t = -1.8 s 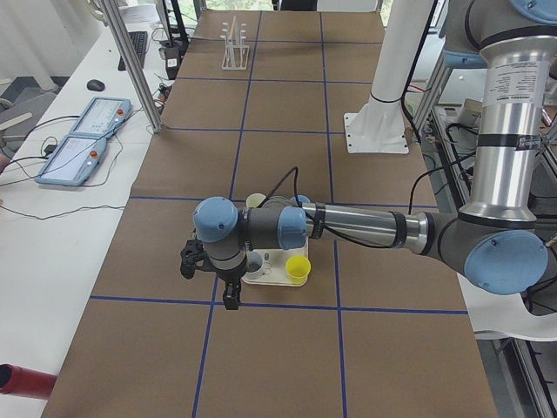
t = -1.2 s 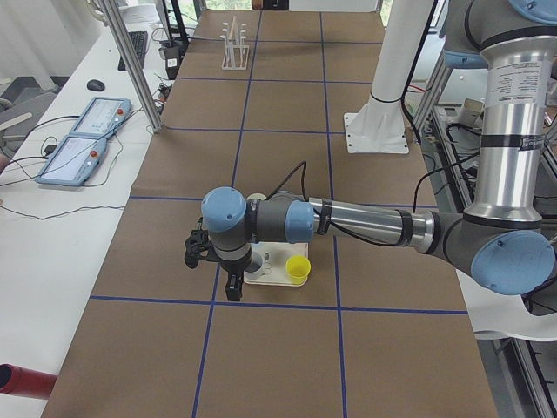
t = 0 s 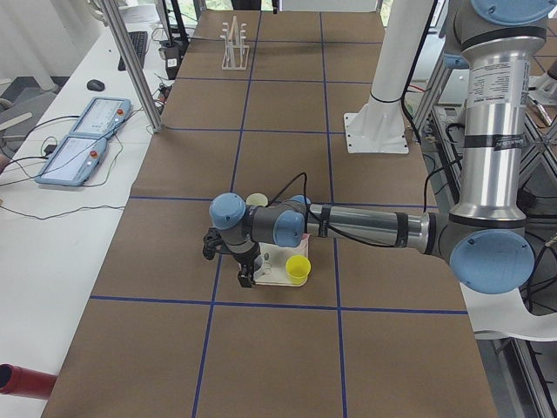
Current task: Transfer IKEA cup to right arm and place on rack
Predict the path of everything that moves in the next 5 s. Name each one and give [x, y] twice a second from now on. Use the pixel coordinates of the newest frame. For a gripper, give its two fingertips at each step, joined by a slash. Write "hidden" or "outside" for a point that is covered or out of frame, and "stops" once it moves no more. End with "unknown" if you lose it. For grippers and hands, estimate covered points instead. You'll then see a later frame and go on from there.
grey cup: [254, 266] [254, 266] [254, 266] [255, 263] [252, 242] [243, 194] [235, 147] [229, 108] [231, 88] [232, 68] [238, 52]
robot's left gripper: [253, 282]/[258, 255] [244, 286]/[249, 259] [250, 288]/[255, 263] [253, 285]/[256, 270] [246, 262]/[246, 261] [225, 206]/[225, 205] [221, 146]/[221, 145] [235, 108]/[235, 107] [244, 75]/[244, 75] [245, 59]/[244, 58] [240, 52]/[240, 51]
robot's right gripper: [276, 17]/[277, 11] [276, 19]/[276, 13] [277, 20]/[277, 15] [277, 20]/[277, 15] [274, 20]/[274, 14] [256, 22]/[257, 17] [242, 46]/[243, 42] [244, 69]/[242, 66] [255, 60]/[254, 69] [261, 36]/[263, 57] [264, 26]/[267, 50]

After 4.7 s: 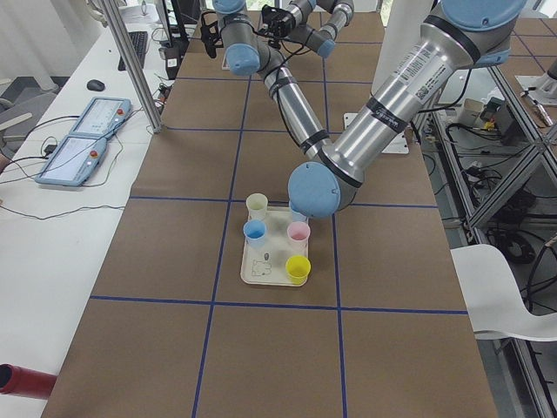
grey cup: [232, 59] [242, 47] [252, 35] [260, 25] [264, 23] [272, 22] [272, 22] [273, 22] [271, 23] [258, 30] [239, 30]
robot's left gripper: [242, 52]/[242, 51] [243, 50]/[242, 50] [261, 42]/[260, 41] [269, 34]/[268, 34] [274, 33]/[273, 33] [280, 33]/[280, 32] [282, 32]/[281, 31] [285, 34]/[282, 31] [287, 47]/[271, 29] [269, 82]/[255, 58] [250, 112]/[242, 86]
robot's right gripper: [263, 30]/[266, 53] [265, 24]/[268, 49] [267, 17]/[271, 44] [270, 13]/[273, 40] [272, 10]/[275, 38] [273, 9]/[276, 38] [273, 11]/[275, 36] [272, 14]/[274, 34] [271, 13]/[273, 33] [259, 21]/[258, 38] [234, 33]/[234, 40]

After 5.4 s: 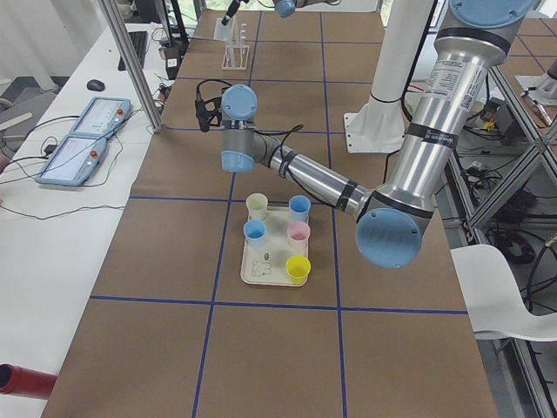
grey cup: [223, 30] [232, 29] [240, 29] [244, 32] [244, 37] [244, 43] stops
robot's left gripper: [232, 130]/[227, 103] [224, 143]/[220, 116] [226, 147]/[222, 120] [228, 149]/[223, 122] [228, 150]/[224, 124] [229, 164]/[227, 138] [229, 205]/[232, 180] [237, 238]/[243, 214] [248, 249]/[253, 228] [256, 248]/[258, 238] [259, 242]/[259, 241]
robot's right gripper: [224, 28]/[224, 28] [236, 22]/[235, 17] [244, 26]/[243, 20] [244, 28]/[244, 22] [245, 32]/[244, 26] [246, 34]/[245, 25] [246, 34]/[245, 25] [246, 34]/[245, 26] [247, 34]/[246, 26] [249, 33]/[247, 25] [255, 29]/[254, 23]

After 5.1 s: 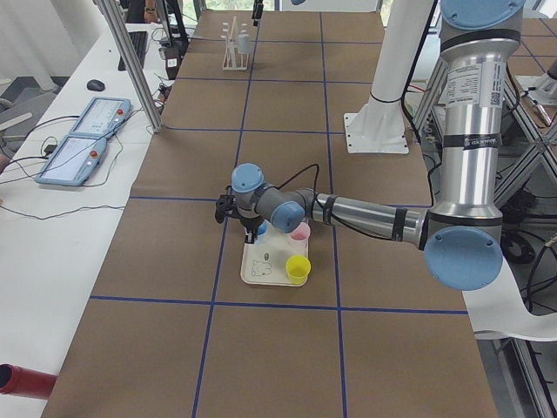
light blue cup: [256, 232] hidden hidden hidden [276, 82] [292, 50] [294, 43] [297, 38] [300, 33] stops
robot's left gripper: [255, 239]/[256, 238] [254, 219]/[254, 218] [261, 176]/[261, 175] [261, 131]/[261, 130] [281, 88]/[281, 87] [296, 63]/[296, 62] [299, 54]/[298, 54] [304, 46]/[304, 45] [306, 43]/[306, 43] stops
robot's right gripper: [256, 29]/[254, 23] [258, 34]/[258, 29] [256, 35]/[257, 33] [257, 33]/[258, 35] [260, 30]/[261, 35] [273, 22]/[272, 34] [281, 13]/[281, 32] [291, 12]/[290, 35] [293, 13]/[293, 36] stops

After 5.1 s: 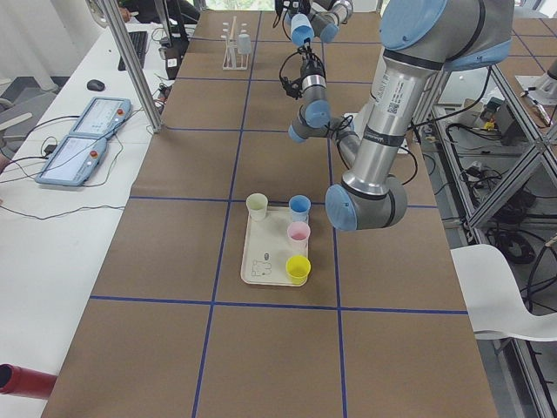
light blue cup: [301, 30] [302, 29] [302, 29] [294, 29] [276, 28] [259, 25] [248, 16] [247, 17] [246, 19] stops
robot's left gripper: [307, 41]/[307, 40] [307, 41]/[306, 40] [307, 41]/[305, 37] [301, 55]/[291, 38] [273, 87]/[265, 64] [247, 118]/[243, 91] [232, 141]/[229, 115] [228, 149]/[226, 123] stops
robot's right gripper: [295, 17]/[295, 41] [295, 16]/[296, 39] [295, 21]/[295, 38] [293, 19]/[293, 35] [272, 16]/[273, 30] [253, 22]/[252, 29] [243, 11]/[242, 11] [242, 13]/[240, 9] [242, 19]/[241, 14] [241, 22]/[240, 17] [240, 23]/[238, 18]

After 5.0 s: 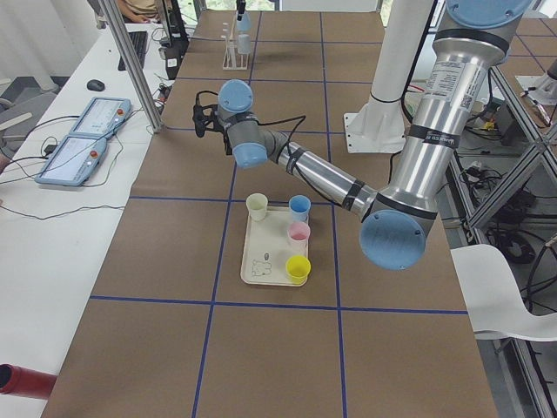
light blue cup: [243, 22] [243, 24] [244, 26] [244, 28] [244, 30] [245, 33] stops
robot's left gripper: [228, 149]/[225, 123] [228, 149]/[226, 123] [228, 148]/[226, 122] [228, 147]/[226, 122] [229, 149]/[226, 123] [228, 151]/[226, 126] [226, 165]/[226, 140] [233, 191]/[234, 167] [247, 215]/[248, 194] [252, 218]/[252, 204] [256, 219]/[256, 207]
robot's right gripper: [240, 23]/[238, 18] [239, 25]/[238, 20] [240, 26]/[238, 21] [240, 28]/[239, 23] [241, 31]/[240, 26] [242, 34]/[240, 28] [242, 34]/[239, 27] [240, 34]/[237, 26] [239, 34]/[236, 26] [242, 30]/[238, 23] [248, 28]/[244, 21]

